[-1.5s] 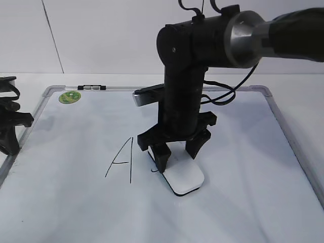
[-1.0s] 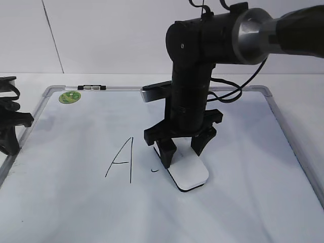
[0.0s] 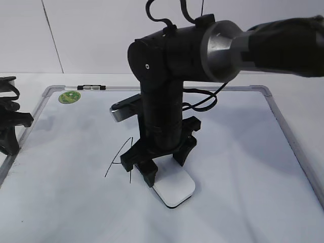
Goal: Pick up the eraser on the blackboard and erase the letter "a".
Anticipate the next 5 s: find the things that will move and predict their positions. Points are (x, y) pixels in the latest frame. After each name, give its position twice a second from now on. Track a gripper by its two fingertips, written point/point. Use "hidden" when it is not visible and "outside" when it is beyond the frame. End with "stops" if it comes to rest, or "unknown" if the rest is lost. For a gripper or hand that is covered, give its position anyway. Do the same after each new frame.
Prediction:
white eraser: (167, 181) (175, 174) (184, 167) (206, 140) (247, 86) (283, 52) (303, 53) (289, 95) (284, 113) (278, 130) (277, 132)
robot's right gripper: (147, 187)/(172, 170) (145, 189)/(170, 171) (164, 171)/(189, 159) (180, 137)/(206, 126) (219, 74)/(250, 66) (266, 50)/(301, 46) (285, 52)/(320, 51) (273, 93)/(305, 92) (268, 115)/(296, 115) (263, 129)/(291, 128) (262, 133)/(289, 132)

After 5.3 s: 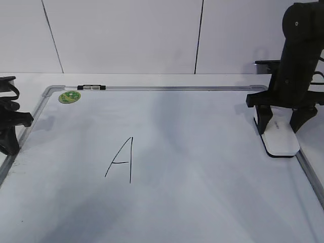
robot's left gripper: (35, 146)/(37, 146) (35, 146)/(37, 146) (35, 146)/(37, 146) (35, 147)/(37, 146) (34, 147)/(38, 146) (22, 137)/(39, 137) (13, 113)/(31, 112) outside/(20, 80) outside/(10, 49) outside outside
robot's right gripper: (262, 133)/(289, 132) (262, 133)/(289, 131) (262, 133)/(290, 131) (260, 133)/(292, 131) (260, 130)/(292, 128) (259, 129)/(291, 128) (262, 112)/(295, 111) (287, 54)/outside outside outside outside

